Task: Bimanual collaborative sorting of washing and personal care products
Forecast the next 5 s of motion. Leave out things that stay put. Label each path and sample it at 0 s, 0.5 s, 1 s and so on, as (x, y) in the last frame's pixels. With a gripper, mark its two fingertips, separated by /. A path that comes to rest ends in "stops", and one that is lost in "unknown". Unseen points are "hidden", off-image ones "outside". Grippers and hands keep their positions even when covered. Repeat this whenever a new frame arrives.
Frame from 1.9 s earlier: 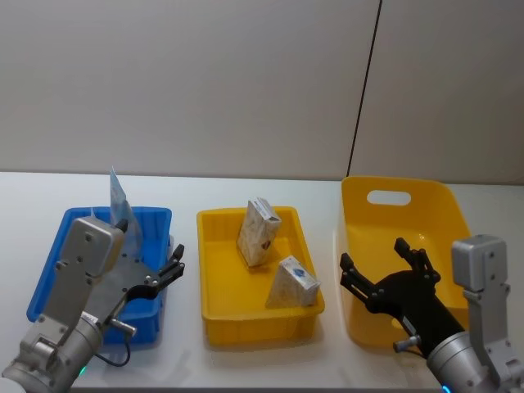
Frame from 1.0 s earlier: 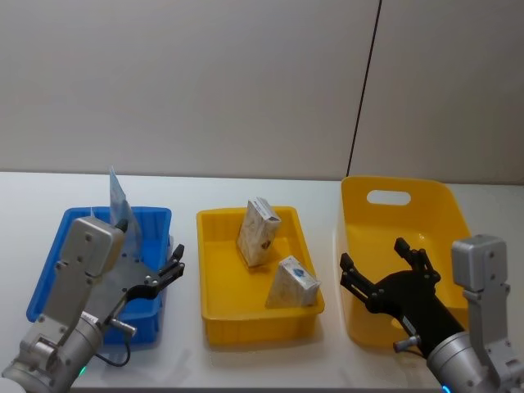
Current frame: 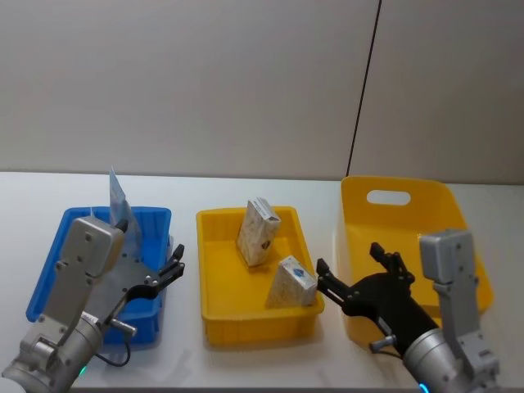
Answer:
small tissue pack with blue logo: (292, 284) (292, 284) (292, 284) (292, 284) (292, 284) (292, 284) (287, 283) (278, 284) (280, 262) (282, 240) (305, 216)
right gripper: (320, 262)/(375, 246) (307, 277)/(359, 265) (294, 288)/(345, 277) (286, 290)/(335, 280) (281, 287)/(329, 278) (274, 283)/(322, 272) (264, 282)/(304, 269) (269, 282)/(292, 274) (270, 262)/(294, 254) (271, 242)/(296, 235) (295, 216)/(321, 211)

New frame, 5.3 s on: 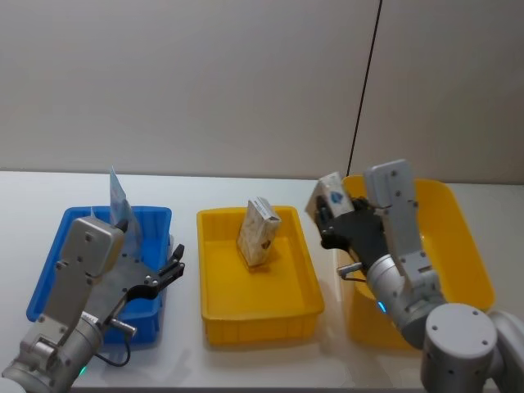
small tissue pack with blue logo: (328, 201) (378, 213) (412, 237) (377, 282) (368, 292) stops
left gripper: (124, 223)/(180, 247) (124, 223)/(180, 247) (124, 223)/(180, 247) (124, 223)/(180, 247) (122, 222)/(179, 247) (99, 224)/(158, 243) (70, 227)/(131, 239) (63, 233)/(124, 243) (67, 244)/(125, 255) (71, 254)/(124, 264) (80, 257)/(117, 265)
right gripper: (319, 199)/(346, 195) (366, 213)/(393, 209) (399, 237)/(425, 233) (386, 239)/(436, 230) (370, 232)/(426, 219) (362, 228)/(419, 214) (356, 225)/(413, 210) stops

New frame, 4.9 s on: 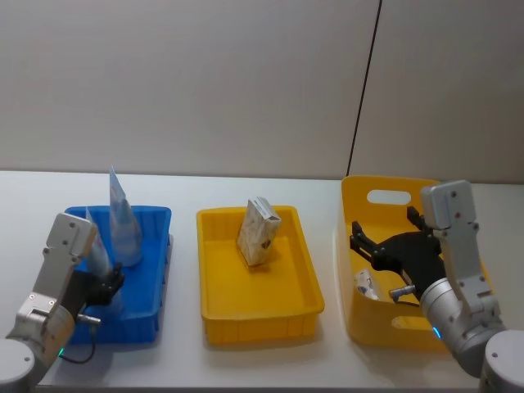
light blue tube with red logo: (101, 265) (100, 262) (101, 245) (110, 209) (142, 185) (187, 175) (232, 165) (237, 165) (242, 165) (247, 165) (247, 165)
left gripper: (78, 257)/(118, 265) (87, 257)/(113, 262) (92, 239)/(113, 243) (102, 202)/(123, 207) (134, 178)/(156, 184) (179, 167)/(201, 174) (224, 156)/(246, 165) (230, 156)/(252, 165) (236, 156)/(257, 165) (242, 156)/(263, 165) (242, 156)/(263, 165)
right gripper: (355, 224)/(412, 210) (355, 224)/(412, 210) (355, 224)/(412, 210) (355, 224)/(412, 210) (355, 225)/(411, 210) (354, 225)/(411, 210) (354, 225)/(410, 210) (322, 230)/(373, 206) (290, 234)/(336, 203) (258, 239)/(299, 200) (249, 233)/(286, 189)

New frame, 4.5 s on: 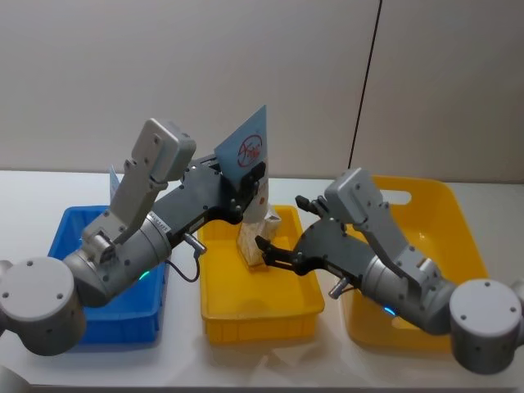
light blue tube with red logo: (247, 165) (247, 165) (247, 165) (248, 165) (248, 165) (247, 165) (248, 166) (261, 163) (289, 158) (327, 160) (374, 177)
left gripper: (242, 156)/(263, 165) (242, 156)/(263, 165) (242, 156)/(263, 165) (242, 156)/(263, 165) (242, 156)/(263, 165) (234, 145)/(272, 173) (229, 140)/(277, 178) stops
right gripper: (258, 239)/(299, 200) (249, 233)/(286, 189) (240, 226)/(273, 178) (237, 219)/(269, 173) (233, 214)/(263, 174) (237, 207)/(254, 182) (241, 201)/(255, 182) (255, 194)/(271, 177) (281, 183)/(301, 172) (319, 181)/(341, 175) (366, 198)/(388, 194)

